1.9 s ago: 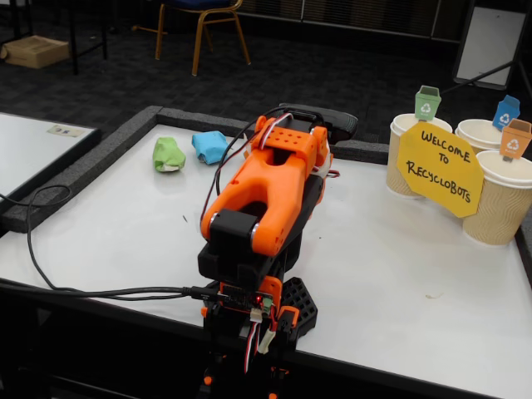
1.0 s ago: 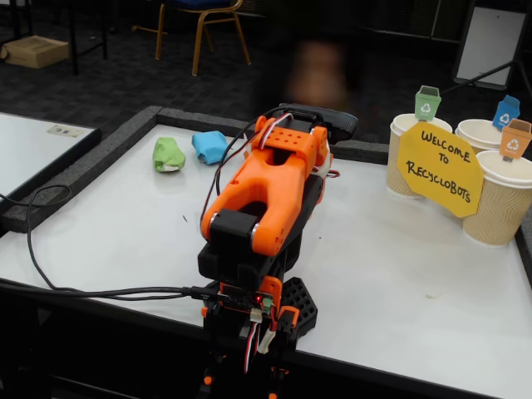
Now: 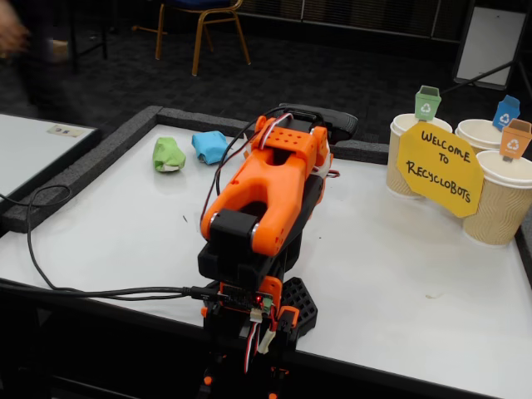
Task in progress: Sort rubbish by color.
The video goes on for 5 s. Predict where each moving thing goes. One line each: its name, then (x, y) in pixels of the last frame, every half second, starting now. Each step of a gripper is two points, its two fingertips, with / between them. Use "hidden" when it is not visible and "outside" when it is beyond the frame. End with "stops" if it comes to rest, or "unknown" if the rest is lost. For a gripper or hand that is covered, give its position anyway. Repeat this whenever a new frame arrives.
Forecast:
gripper: (309, 214)/(309, 214) (309, 214)/(309, 214) (309, 214)/(309, 214) (309, 214)/(309, 214) (309, 214)/(309, 214) (309, 214)/(310, 212) (321, 164)/(323, 157) (329, 124)/(330, 116) (327, 108)/(329, 101) (311, 106)/(312, 99) (263, 105)/(262, 97)

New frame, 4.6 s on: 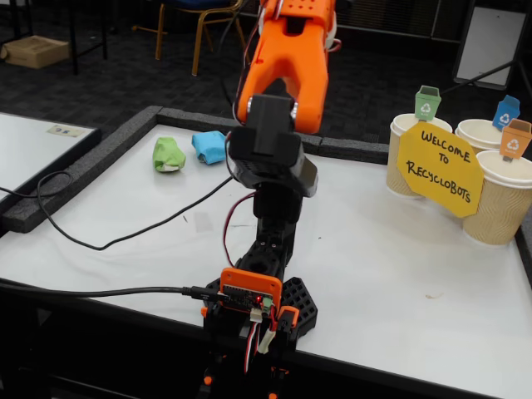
green paper ball: (169, 155) (169, 155) (169, 155) (169, 155) (169, 155) (169, 155) (169, 155) (169, 155) (169, 155) (168, 154) (139, 161)
gripper: (304, 105)/(305, 98) (252, 106)/(251, 99) (222, 108)/(221, 102) (223, 108)/(221, 101) (224, 118)/(222, 112) (217, 142)/(215, 135) (206, 150)/(202, 142) (186, 153)/(179, 141) (179, 167)/(167, 150) (176, 173)/(164, 156) (187, 168)/(180, 155)

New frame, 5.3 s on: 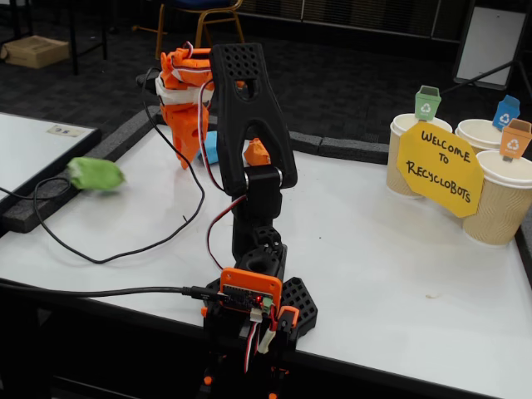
green paper ball: (96, 174) (137, 205) (145, 211) (145, 211) (145, 211) (145, 211) (145, 211) (140, 212) (133, 214) (133, 216) (137, 215)
gripper: (187, 165)/(187, 164) (190, 166)/(190, 166) (198, 146)/(198, 146) (210, 139)/(209, 135) (200, 151)/(196, 144) (160, 196)/(153, 191) (151, 203)/(142, 197) (164, 211)/(150, 200) (168, 216)/(153, 204) (167, 223)/(150, 212) (152, 225)/(147, 222)

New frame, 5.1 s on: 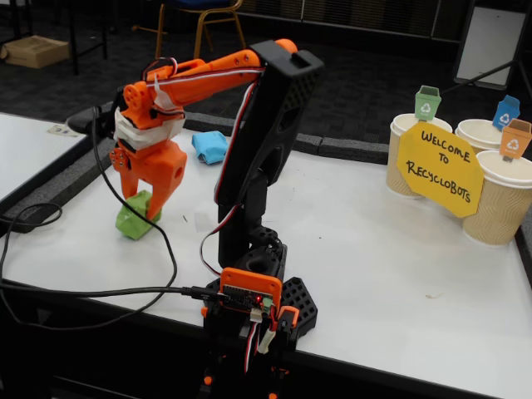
green paper ball: (138, 215) (131, 173) (134, 124) (183, 101) (232, 79) (302, 69) (367, 61) (396, 44) (402, 34) (425, 57) (430, 101)
gripper: (150, 221)/(146, 219) (142, 175)/(139, 173) (145, 131)/(142, 128) (161, 106)/(158, 102) (228, 75)/(227, 72) (311, 82)/(311, 78) (377, 68)/(378, 64) (396, 50)/(397, 46) (401, 44)/(402, 39) (427, 69)/(428, 65) (434, 105)/(435, 103)

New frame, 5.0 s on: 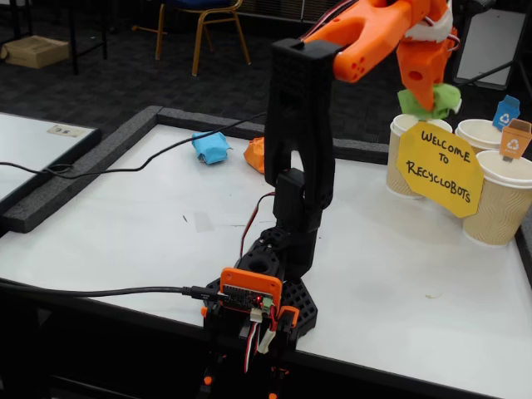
gripper: (434, 105)/(435, 103) (440, 106)/(441, 103) (435, 108)/(436, 105) (437, 108)/(443, 93) (431, 121)/(431, 121) (410, 94)/(410, 94) (387, 99)/(387, 99) (374, 93)/(374, 93) (321, 95)/(321, 94) (257, 98)/(257, 98) (244, 105)/(244, 105)

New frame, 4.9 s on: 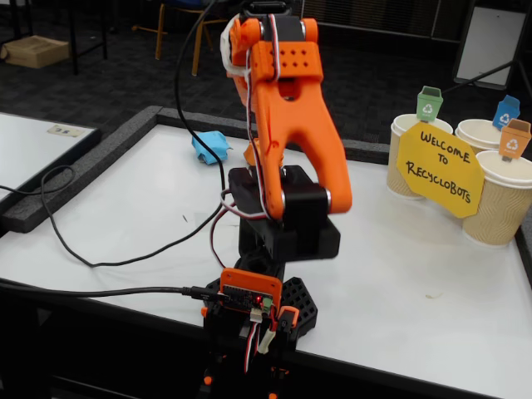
blue paper ball: (210, 147) (210, 147) (210, 147) (210, 147) (211, 147) (217, 146) (223, 143) (238, 126) (268, 98) (303, 69) (335, 64)
gripper: (245, 100)/(245, 100) (244, 133)/(244, 132) (243, 161)/(242, 158) (235, 157)/(231, 147) (220, 159)/(211, 144) (228, 159)/(222, 146) (230, 154)/(229, 152) (247, 143)/(246, 141) (266, 115)/(265, 113) (299, 84)/(298, 81) (336, 80)/(336, 77)

